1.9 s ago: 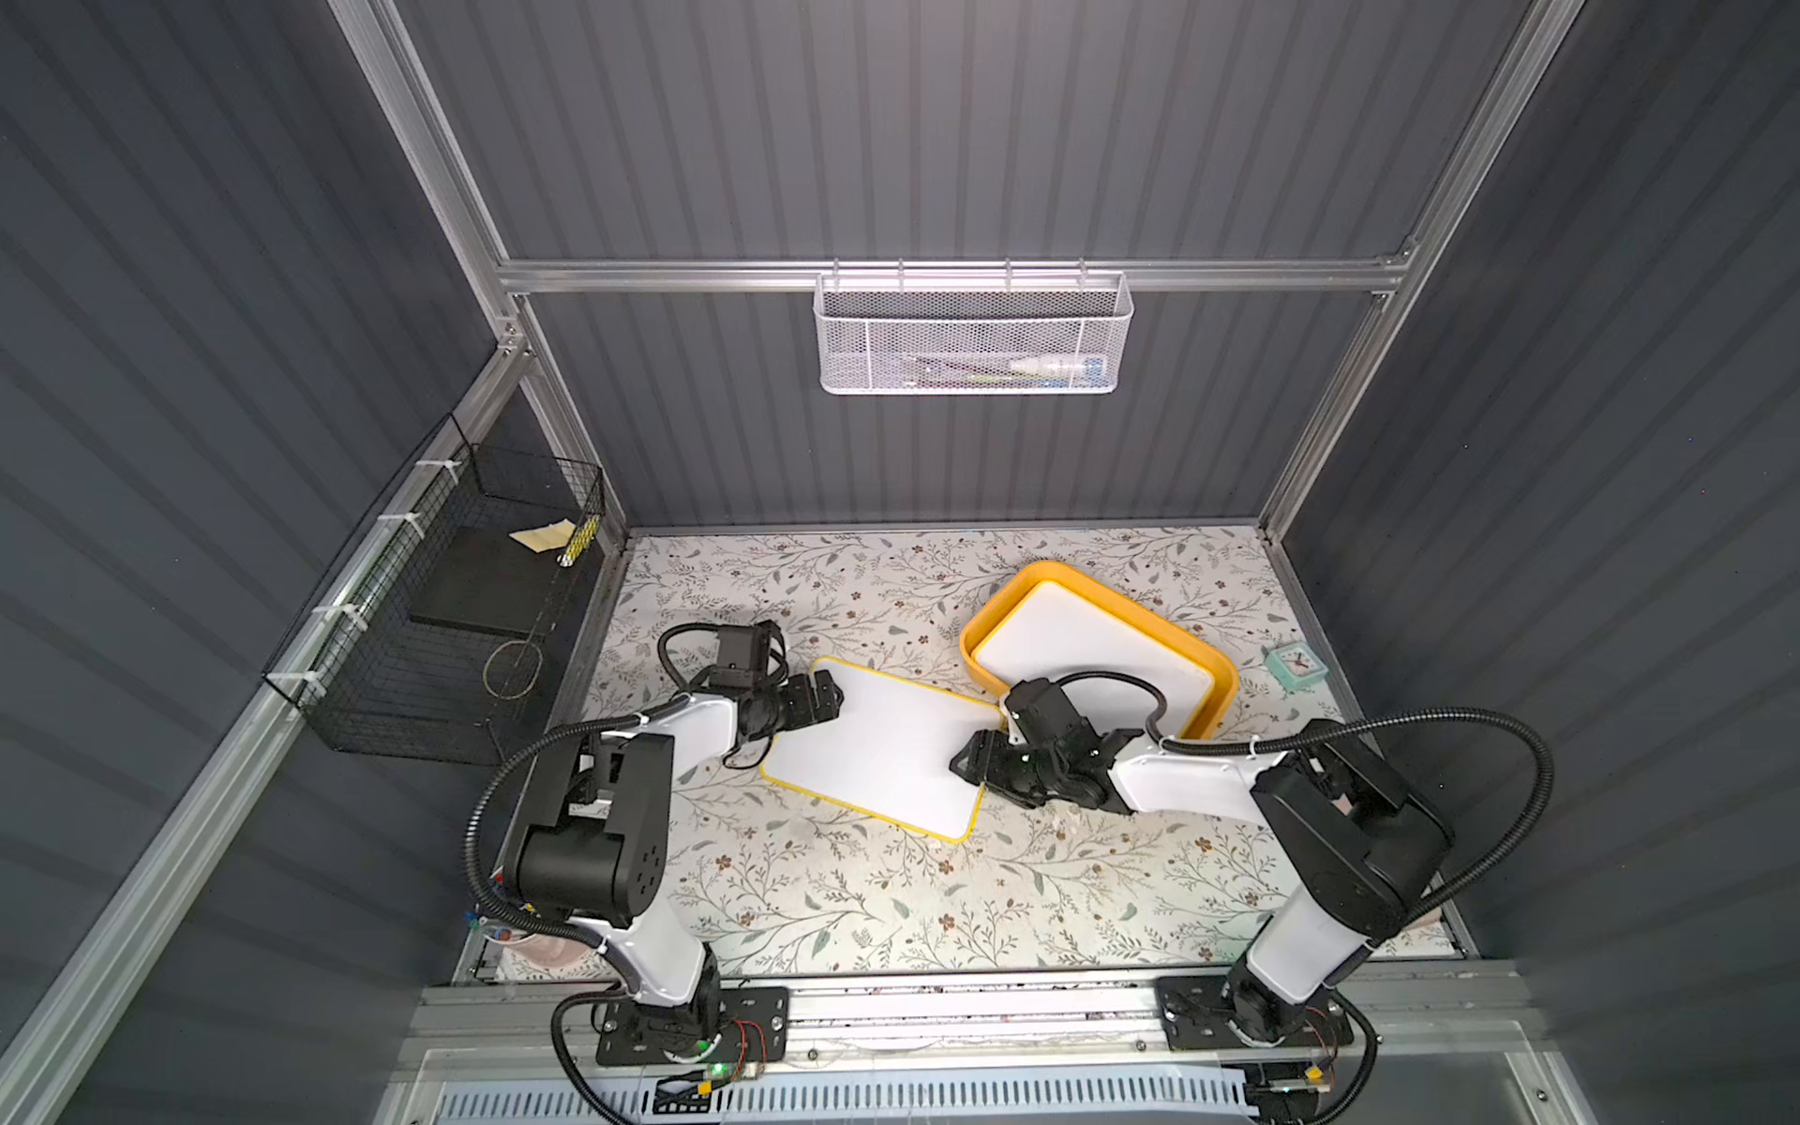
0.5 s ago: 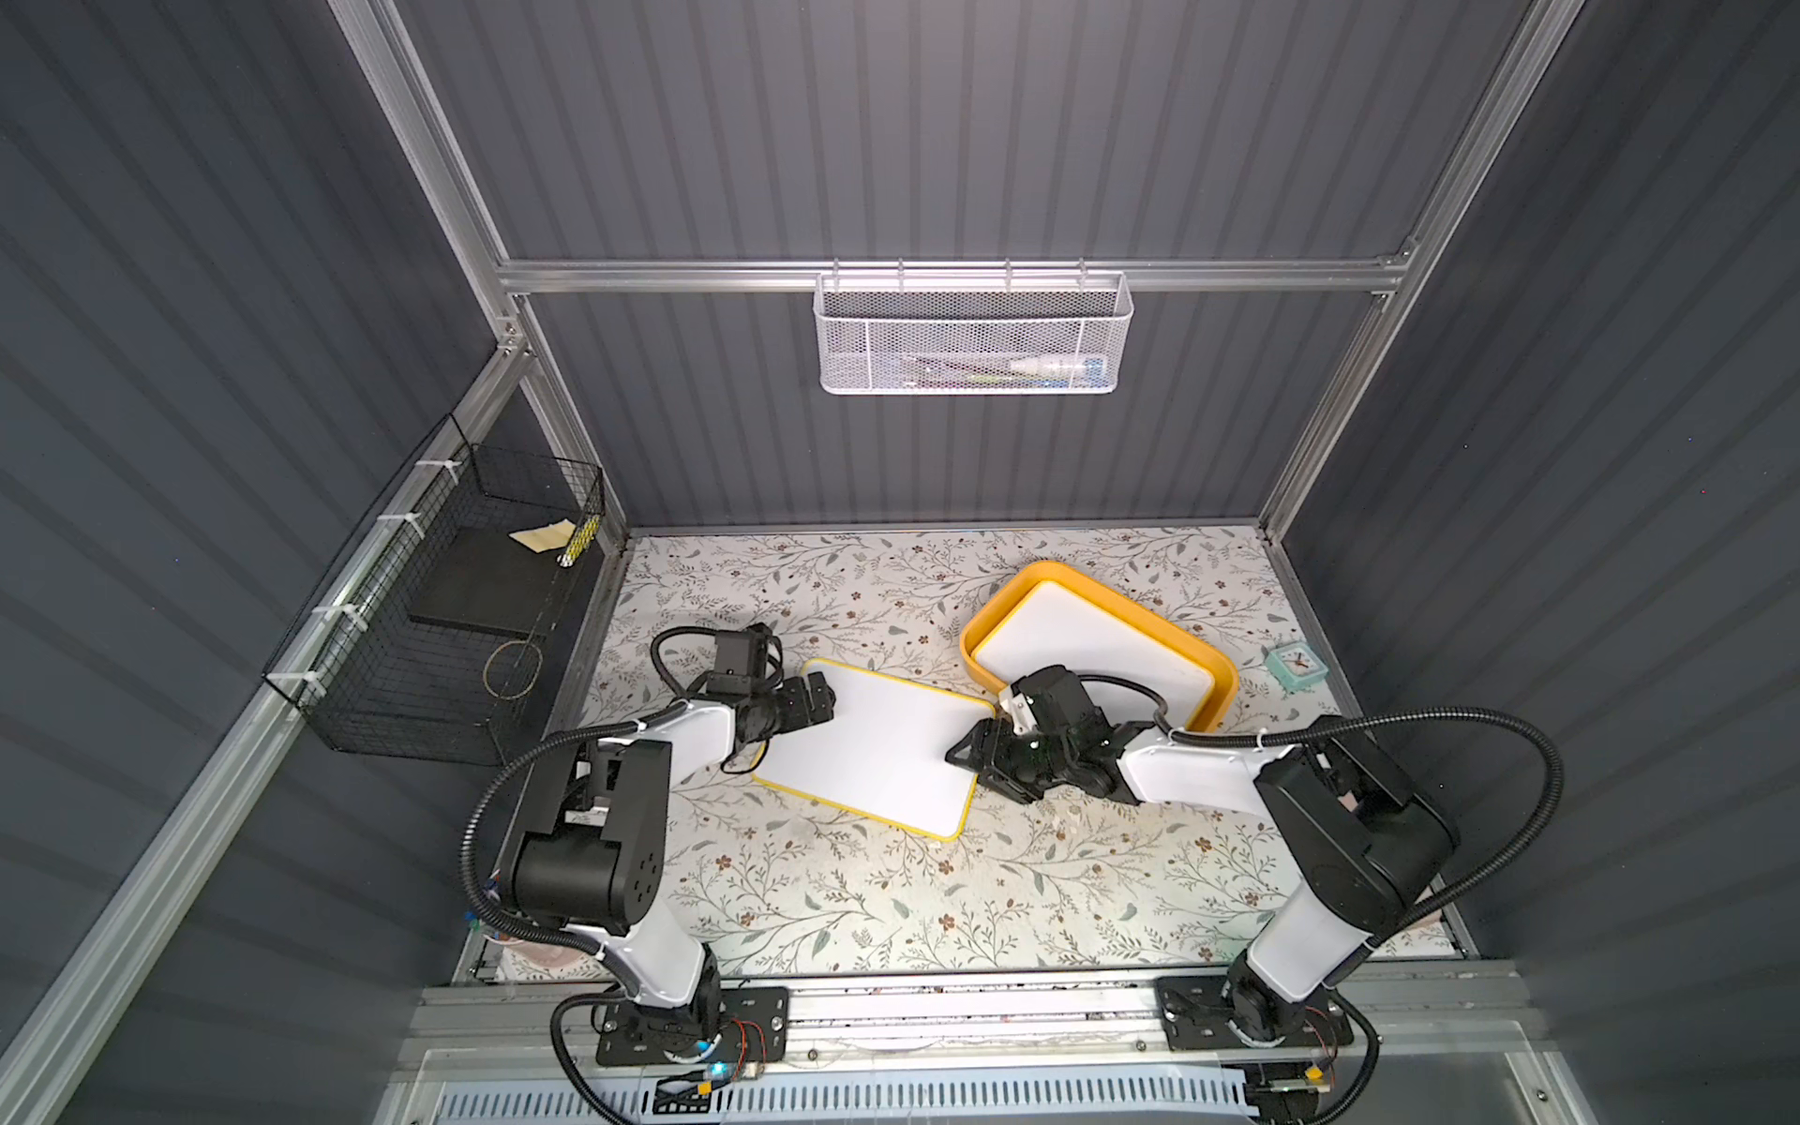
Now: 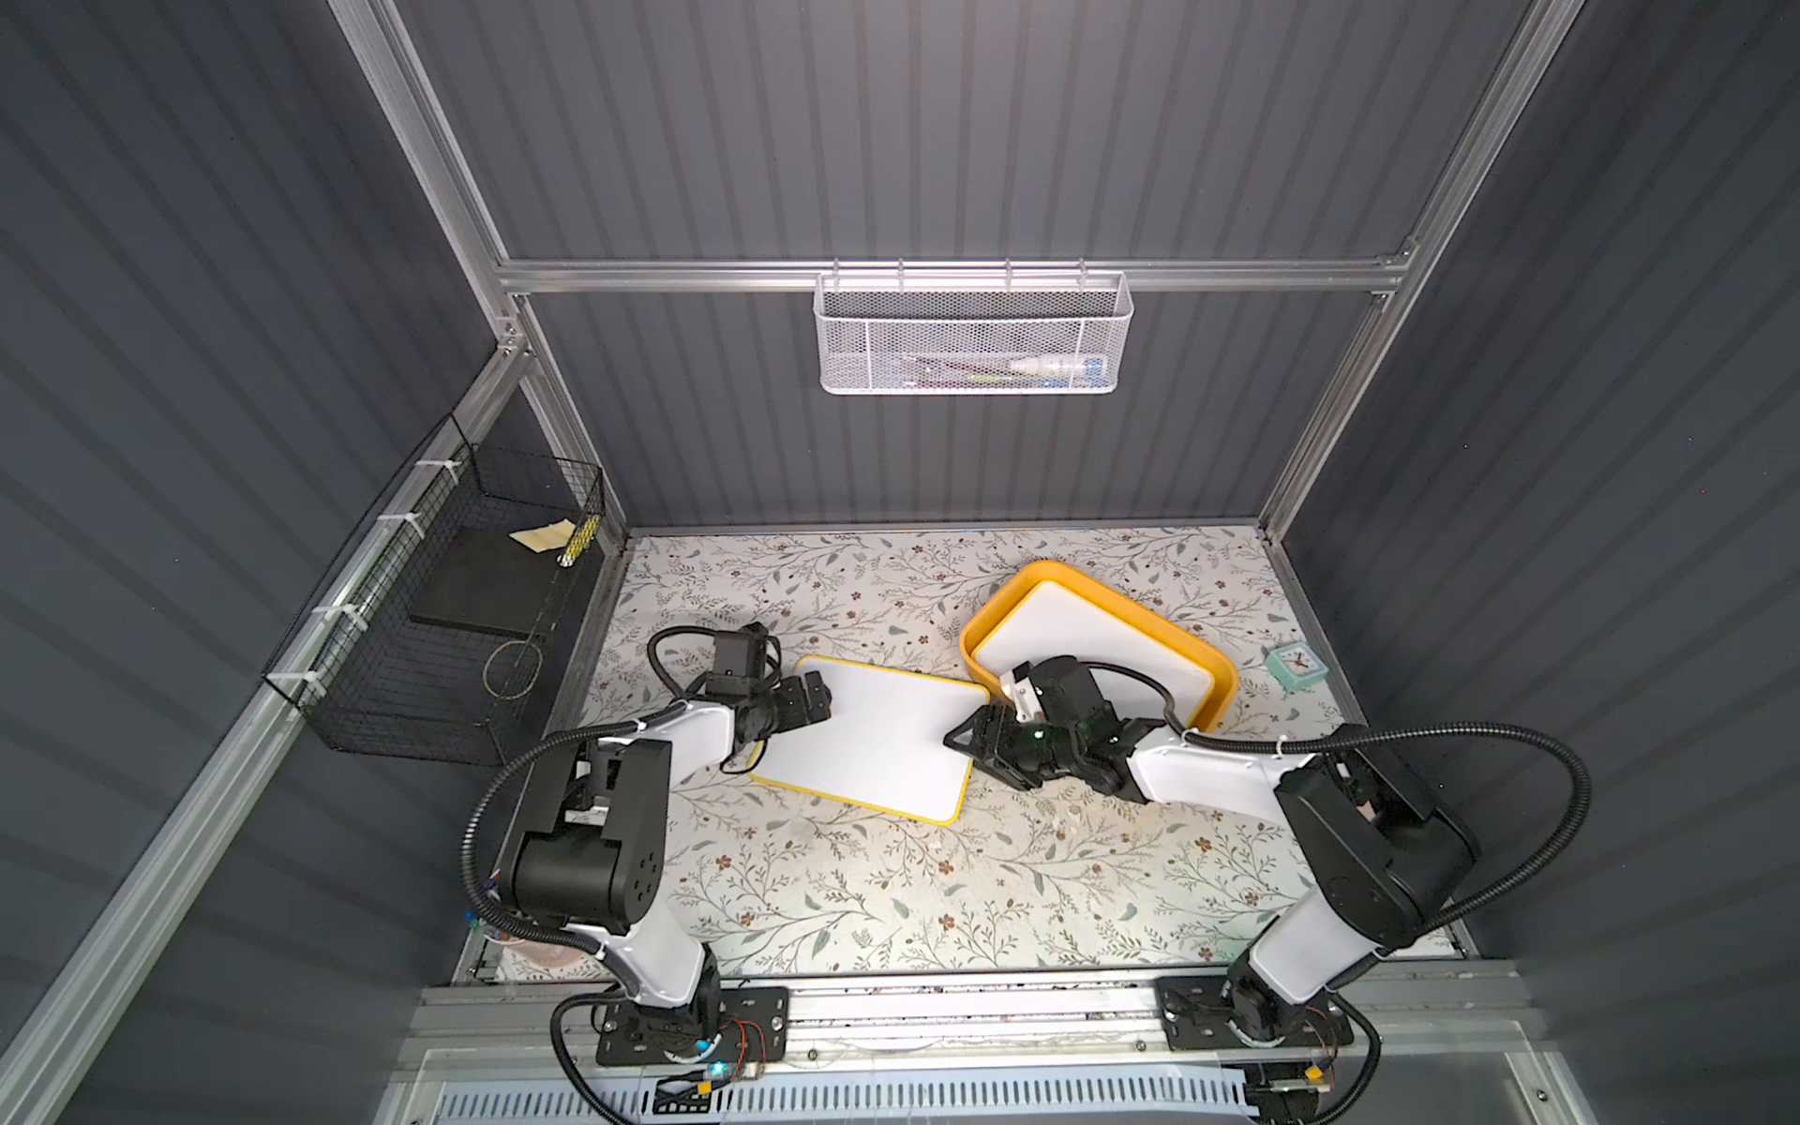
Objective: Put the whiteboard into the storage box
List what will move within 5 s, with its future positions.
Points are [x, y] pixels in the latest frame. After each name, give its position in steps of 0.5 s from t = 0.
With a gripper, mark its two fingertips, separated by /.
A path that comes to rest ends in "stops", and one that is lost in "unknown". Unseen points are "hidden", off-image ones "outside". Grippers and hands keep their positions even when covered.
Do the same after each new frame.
yellow-framed whiteboard: [869, 740] [863, 734] [898, 758] [911, 768] [911, 768] [886, 746] [869, 742] [862, 742] [863, 744] [887, 749] [911, 755]
robot's left gripper: [775, 721]/[832, 704] [773, 723]/[830, 705] [807, 739]/[860, 721] [807, 736]/[860, 716] [806, 736]/[860, 714] [793, 728]/[847, 708] [766, 744]/[824, 722] [764, 744]/[823, 722] [759, 745]/[818, 723] [754, 747]/[814, 724] [817, 752]/[868, 729]
robot's right gripper: [943, 738]/[971, 760] [940, 729]/[966, 751] [884, 675]/[901, 691] [952, 721]/[981, 737] [998, 776]/[1034, 796] [964, 738]/[992, 759] [944, 718]/[969, 739] [942, 717]/[967, 740] [938, 716]/[961, 739] [935, 699]/[954, 720] [891, 698]/[900, 711]

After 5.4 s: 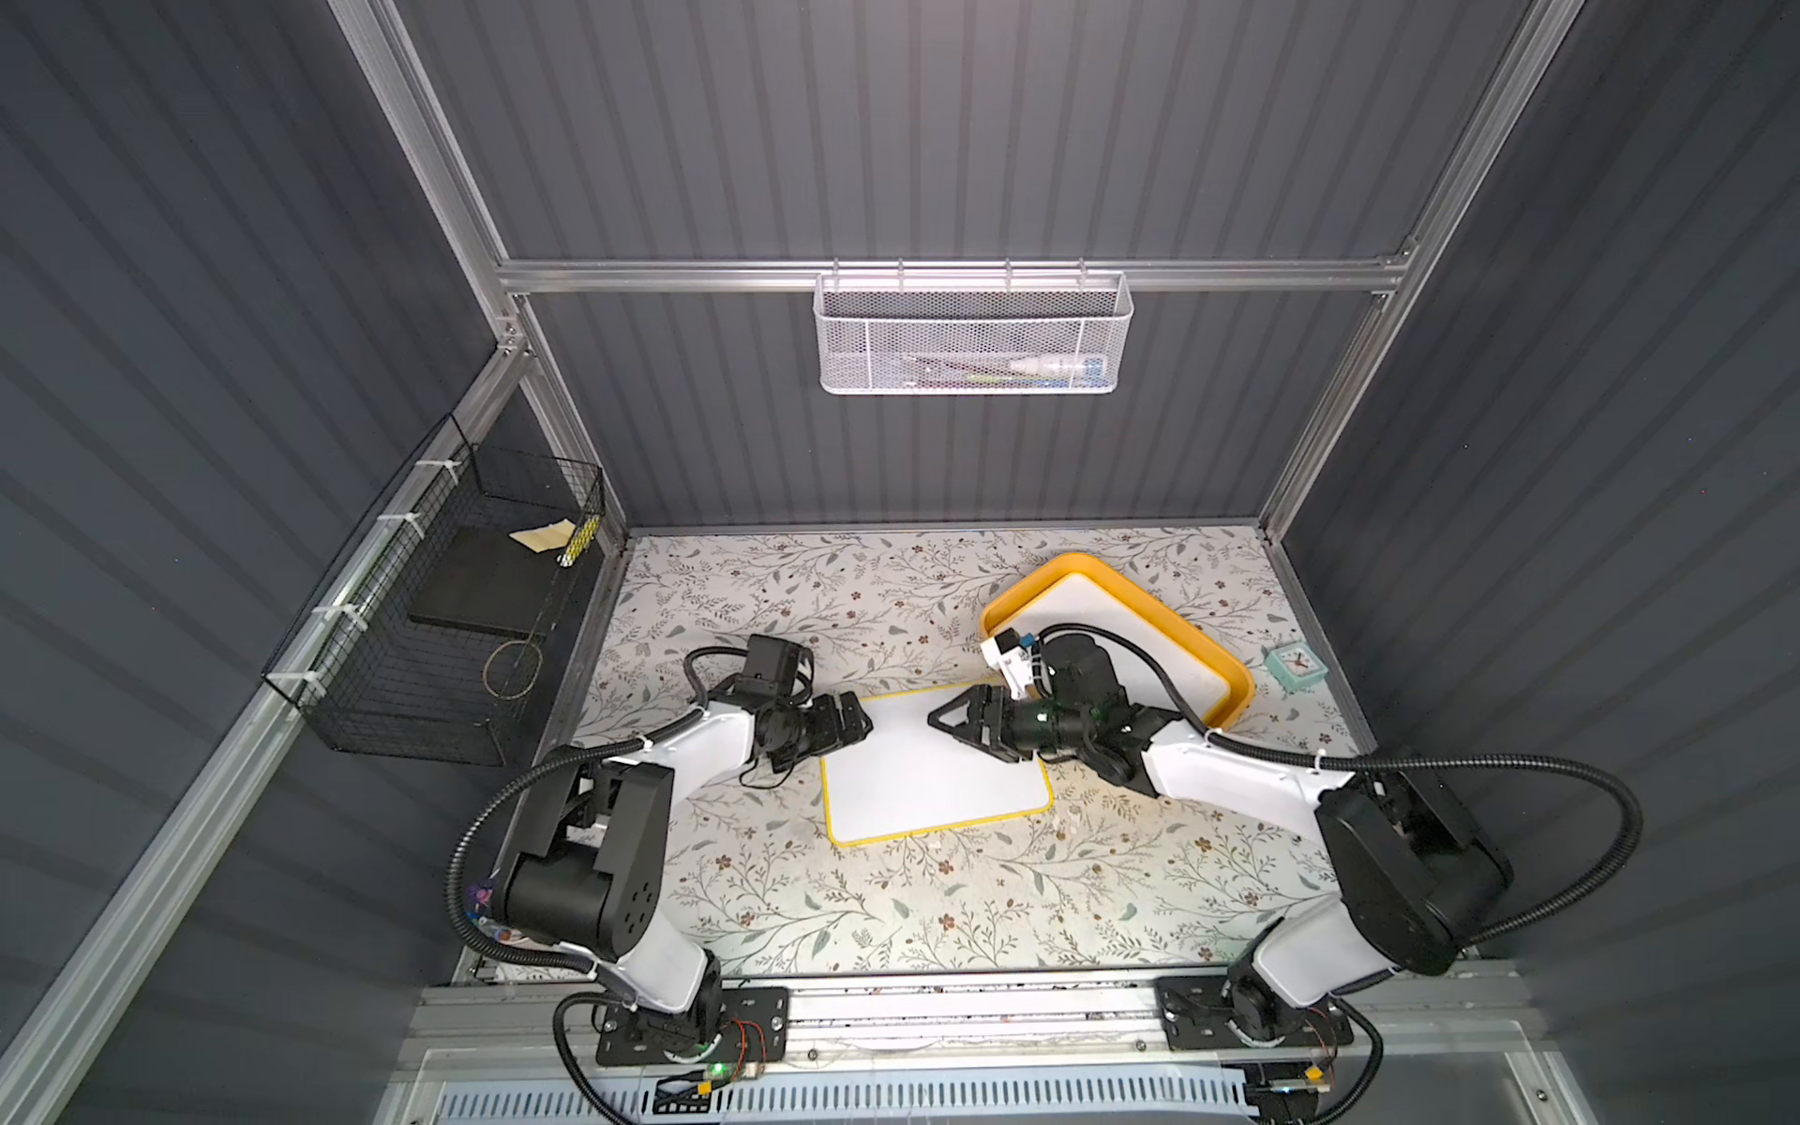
yellow-framed whiteboard: [931, 759] [931, 759] [917, 754] [894, 742] [894, 741] [892, 750] [891, 760] [904, 749] [939, 726] [966, 705] [983, 674]
robot's left gripper: [812, 748]/[867, 725] [828, 697]/[883, 682] [841, 719]/[891, 707] [820, 766]/[875, 748] [827, 754]/[877, 734] [820, 783]/[872, 755] [829, 807]/[882, 777] [832, 807]/[885, 778] [852, 779]/[896, 748] [891, 710]/[911, 689] [917, 672]/[919, 663]
robot's right gripper: [930, 719]/[953, 732] [981, 825]/[1015, 837] [960, 782]/[998, 792] [932, 737]/[969, 746] [931, 724]/[964, 741] [928, 729]/[958, 747] [914, 719]/[926, 727] [930, 726]/[933, 728] [974, 707]/[976, 708] [1005, 682]/[1007, 683] [1028, 656]/[1028, 658]

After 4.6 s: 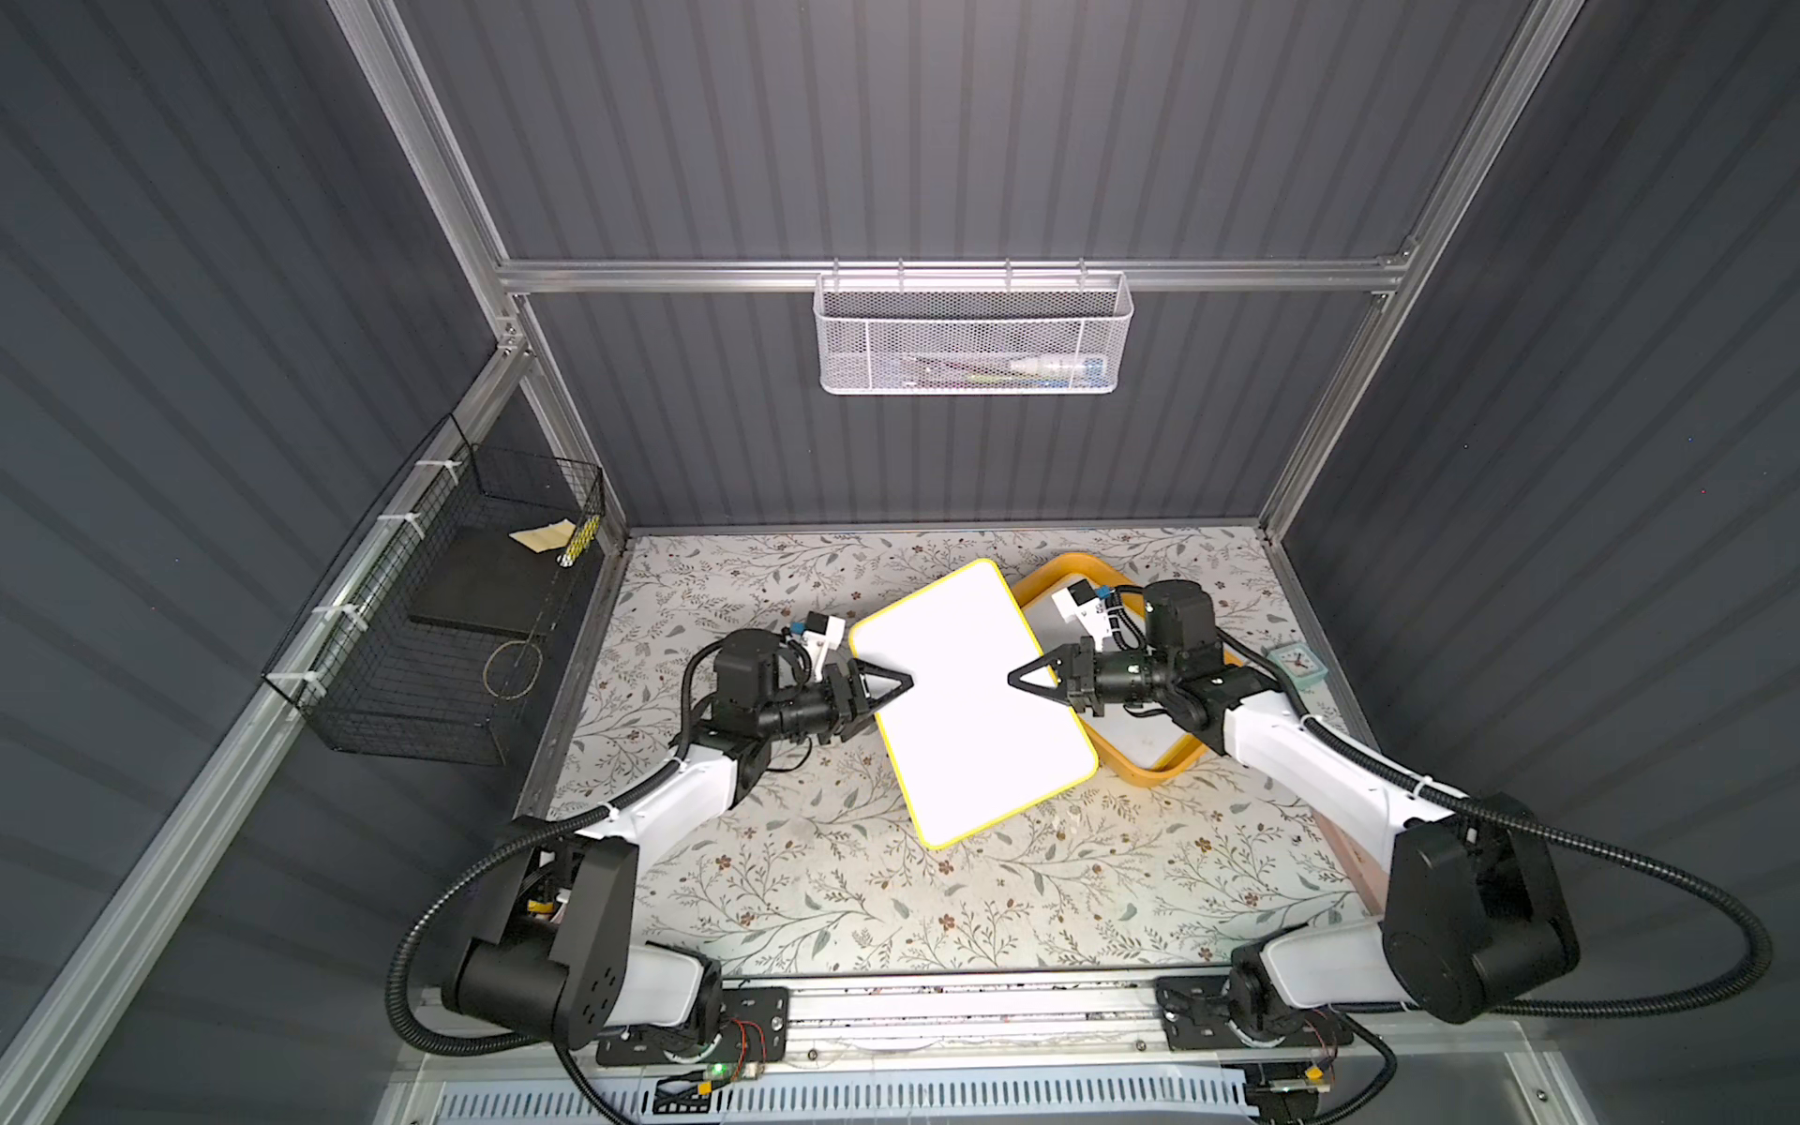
yellow-framed whiteboard: [970, 700] [986, 671] [995, 659] [1029, 639] [1085, 656] [1111, 662] stops
robot's left gripper: [896, 701]/[912, 681] [920, 665]/[920, 661] [925, 647]/[925, 645] [978, 616]/[979, 614] [1067, 643]/[1068, 641] [1071, 663]/[1102, 630] [1024, 673]/[1089, 660] [826, 674]/[899, 666] [670, 728]/[746, 709] [677, 716]/[747, 705] [684, 702]/[751, 691]
robot's right gripper: [1010, 679]/[1011, 680] [1032, 654]/[1033, 655] [1074, 644]/[1082, 659] [1153, 657]/[1174, 677] [1162, 672]/[1184, 693] [1162, 681]/[1183, 702] [1167, 692]/[1192, 713] [1191, 689]/[1234, 714] [1213, 696]/[1268, 720] [1206, 673]/[1264, 691] [1188, 672]/[1251, 684]

